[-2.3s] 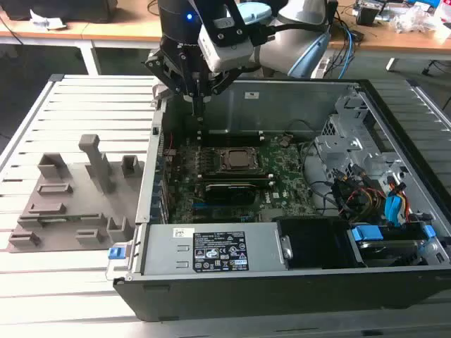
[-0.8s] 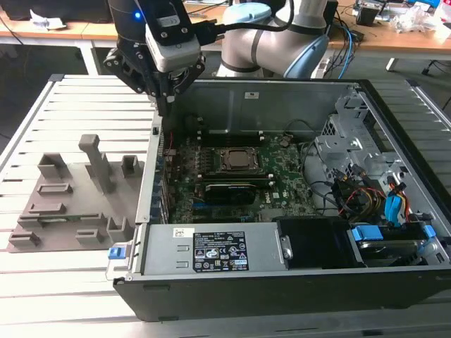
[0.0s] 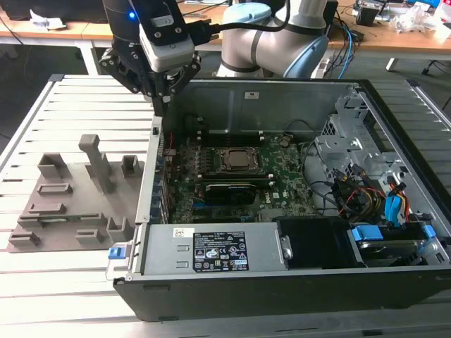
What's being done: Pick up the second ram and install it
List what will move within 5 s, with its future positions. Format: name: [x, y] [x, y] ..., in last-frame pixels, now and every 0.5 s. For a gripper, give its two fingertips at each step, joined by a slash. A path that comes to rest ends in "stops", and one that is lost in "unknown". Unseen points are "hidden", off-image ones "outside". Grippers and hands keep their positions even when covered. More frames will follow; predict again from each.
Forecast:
gripper: [161, 125]/[160, 125] [153, 125]/[153, 125] [144, 125]/[144, 125] [138, 125]/[138, 125] [129, 125]/[128, 125] [122, 125]/[121, 125] [115, 126]/[114, 126] [99, 126]/[99, 126] [90, 126]/[90, 126] [80, 127]/[80, 127] [72, 127]/[72, 127]

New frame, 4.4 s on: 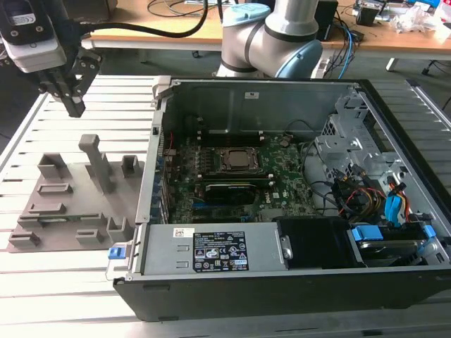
gripper: [83, 127]/[82, 127] [74, 127]/[73, 127] [64, 127]/[64, 127] [57, 129]/[57, 129] [49, 142]/[49, 142] [46, 150]/[45, 150] stops

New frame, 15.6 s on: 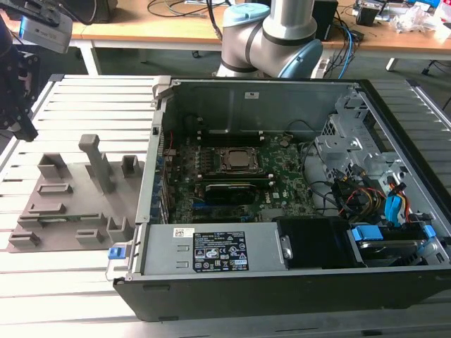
gripper: [37, 151]/[37, 151] [37, 151]/[36, 152] [36, 152]/[36, 152] [36, 152]/[36, 152] [36, 152]/[36, 152] [35, 152]/[35, 152] [36, 152]/[35, 153] [38, 143]/[32, 161] [39, 144]/[32, 162] [41, 146]/[33, 163] [43, 149]/[36, 167]

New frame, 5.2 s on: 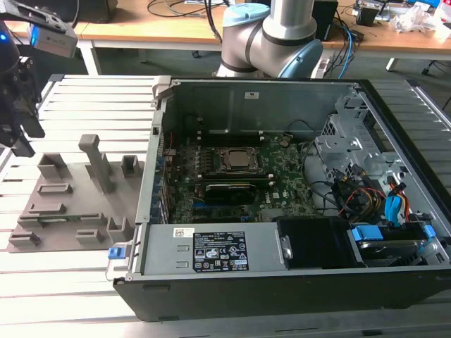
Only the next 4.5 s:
gripper: [44, 150]/[36, 167] [45, 152]/[38, 170] [46, 153]/[38, 171] [46, 154]/[39, 172] [47, 155]/[39, 172] [48, 157]/[40, 174] [49, 158]/[42, 175] [51, 161]/[43, 178] stops

